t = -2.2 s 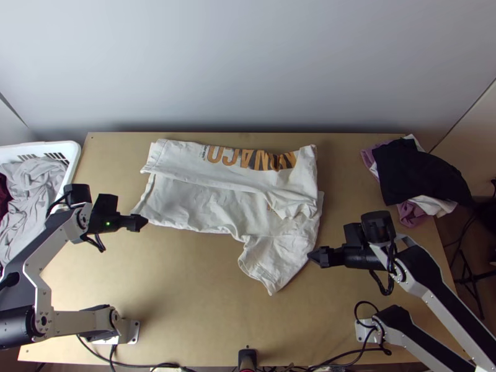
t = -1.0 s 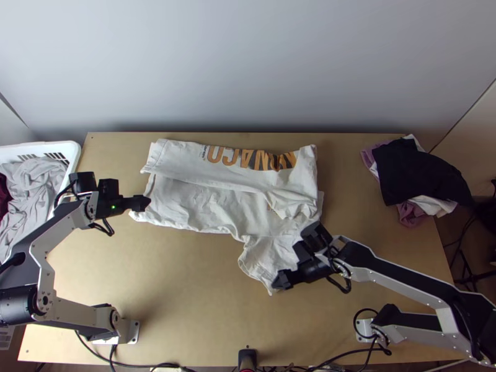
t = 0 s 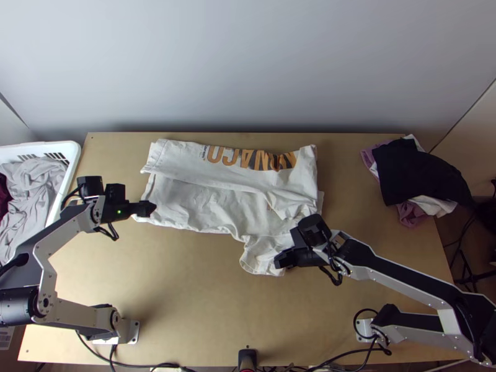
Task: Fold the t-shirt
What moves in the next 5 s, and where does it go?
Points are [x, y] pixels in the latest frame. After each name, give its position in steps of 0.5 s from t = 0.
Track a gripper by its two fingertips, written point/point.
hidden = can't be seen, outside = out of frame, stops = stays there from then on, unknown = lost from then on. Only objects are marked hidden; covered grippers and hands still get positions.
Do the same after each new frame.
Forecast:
white printed t-shirt: [239, 197] [238, 195] [233, 191] [230, 182] stops
robot's left gripper: [137, 207]/[156, 207] [144, 215]/[145, 215] [131, 221]/[131, 221] [135, 190]/[135, 190] [138, 168]/[138, 168] [151, 161]/[151, 161] [161, 162]/[164, 161] [141, 160]/[160, 153] [127, 169]/[147, 162] [128, 188]/[145, 180] [145, 183]/[159, 172]
robot's right gripper: [274, 259]/[275, 259] [275, 251]/[275, 251] [305, 224]/[305, 224] [307, 178]/[307, 178] [298, 157]/[298, 157] [304, 159]/[304, 159] [299, 163]/[303, 164] [314, 144]/[334, 151] [319, 149]/[340, 155] [312, 149]/[335, 154] [311, 155]/[334, 159]

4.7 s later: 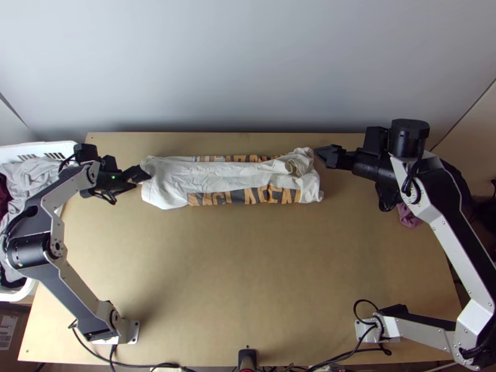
white printed t-shirt: [231, 180] [233, 180] [219, 182] [212, 187] [218, 185] [228, 182] [238, 180] [247, 179] [254, 180] stops
robot's left gripper: [135, 186]/[151, 177] [153, 180]/[159, 175] [136, 186]/[137, 185] [130, 189]/[131, 188] [157, 177]/[158, 176] [187, 170]/[189, 169] [219, 169]/[221, 169] [251, 171]/[253, 171] [280, 176]/[282, 176] [286, 153]/[307, 148] [261, 123]/[285, 117]
robot's right gripper: [312, 150]/[335, 154] [310, 156]/[333, 160] [311, 159]/[334, 163] [310, 167]/[333, 170] [312, 177]/[335, 180] [315, 184]/[338, 186] [315, 193]/[338, 194] [319, 201]/[341, 203] [321, 212]/[343, 213] [324, 215]/[346, 217] [322, 216]/[344, 218]

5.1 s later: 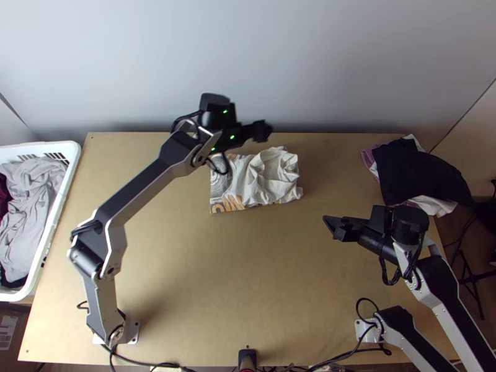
robot's left gripper: [248, 132]/[272, 128] [229, 162]/[229, 162] [253, 172]/[253, 172] [278, 168]/[278, 168] [287, 178]/[287, 178] [288, 175]/[288, 175] [278, 139]/[300, 135] [213, 122]/[238, 120] [158, 142]/[185, 140] [145, 162]/[172, 159] [145, 166]/[171, 163]
robot's right gripper: [321, 217]/[343, 218] [319, 219]/[341, 220] [321, 226]/[342, 226] [322, 228]/[343, 228] [320, 226]/[342, 226] [322, 225]/[345, 225] [322, 220]/[345, 221] [312, 218]/[331, 226] [292, 202]/[310, 212] [280, 182]/[295, 195] [270, 176]/[275, 180]

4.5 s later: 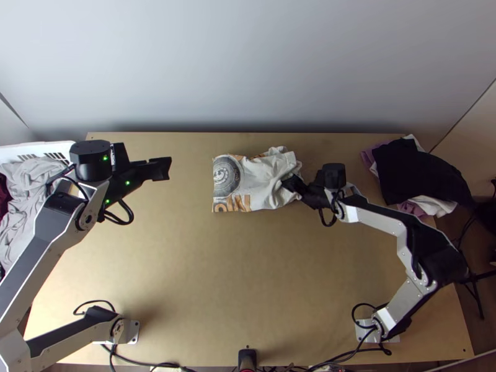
white printed t-shirt: [256, 180] [262, 172] [268, 165] [297, 155] [358, 141] [420, 127] [428, 138] [423, 156] [419, 169] stops
robot's left gripper: [145, 162]/[172, 159] [145, 166]/[171, 163] [146, 173]/[171, 170] [145, 178]/[170, 175] [145, 182]/[170, 179] [146, 187]/[171, 185] [144, 192]/[169, 190] [140, 197]/[165, 195] [139, 198]/[164, 196] [132, 201]/[158, 199] [106, 203]/[133, 199]
robot's right gripper: [280, 182]/[295, 195] [270, 176]/[275, 180] [280, 171]/[282, 172] [315, 129]/[317, 130] [394, 87]/[396, 89] [451, 95]/[453, 97] [436, 141]/[438, 142] [435, 183]/[437, 184] [438, 183]/[450, 191] [442, 167]/[462, 181] [406, 188]/[429, 198]

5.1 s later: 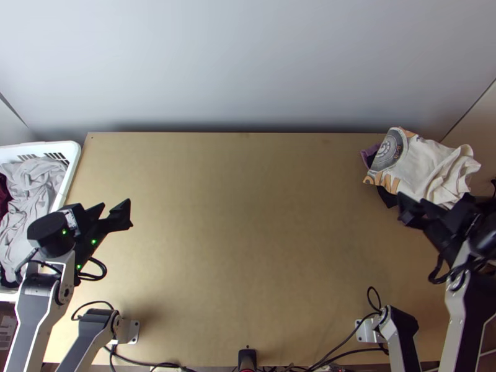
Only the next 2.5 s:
robot's left gripper: [103, 204]/[130, 200] [100, 207]/[127, 204] [100, 212]/[127, 211] [87, 216]/[115, 213] [101, 227]/[128, 225] [105, 231]/[133, 231]
robot's right gripper: [396, 191]/[421, 199] [366, 202]/[394, 203] [355, 214]/[384, 210] [361, 218]/[393, 213] [359, 223]/[391, 220] [364, 227]/[395, 228]

